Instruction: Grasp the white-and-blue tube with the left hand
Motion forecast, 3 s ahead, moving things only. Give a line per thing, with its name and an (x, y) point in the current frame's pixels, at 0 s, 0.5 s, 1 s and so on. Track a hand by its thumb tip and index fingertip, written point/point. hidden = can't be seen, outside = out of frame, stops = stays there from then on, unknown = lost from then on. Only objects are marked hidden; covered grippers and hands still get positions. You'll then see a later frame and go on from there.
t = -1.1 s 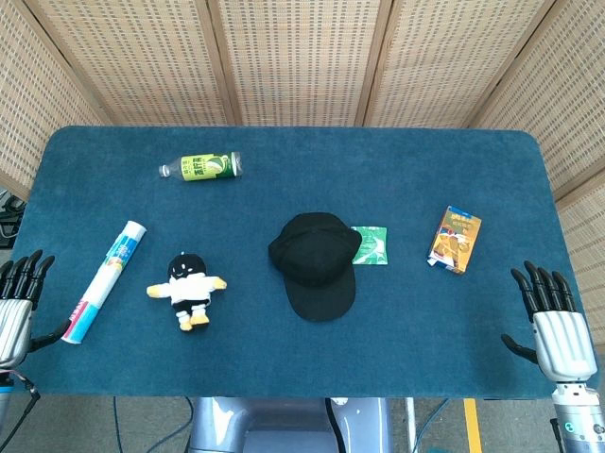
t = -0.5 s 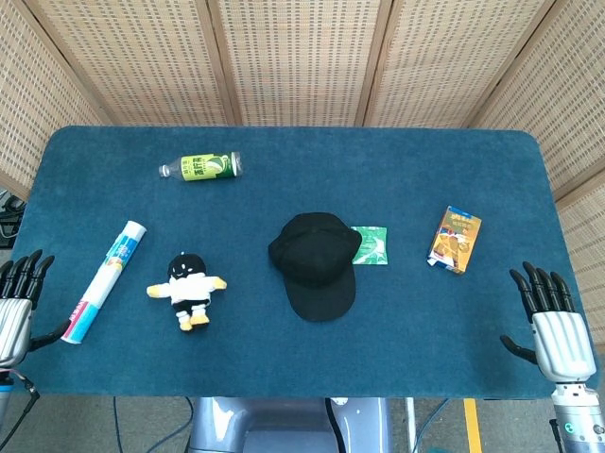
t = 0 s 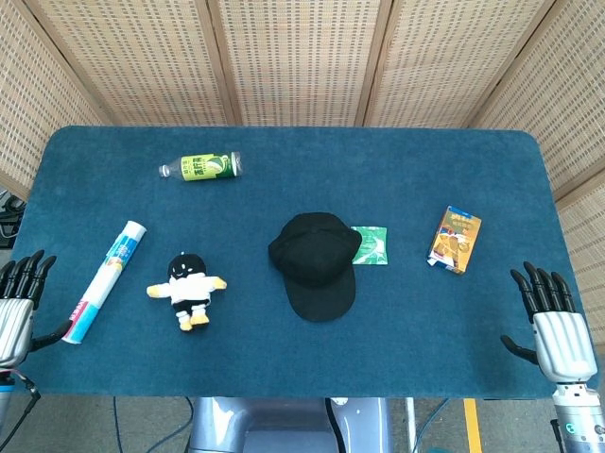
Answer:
left robot hand: (72, 321)/(55, 257) (88, 312)/(90, 278) (128, 301)/(130, 273) (147, 305)/(152, 277) (156, 303)/(158, 279) (159, 300)/(160, 283) (157, 295)/(158, 284)

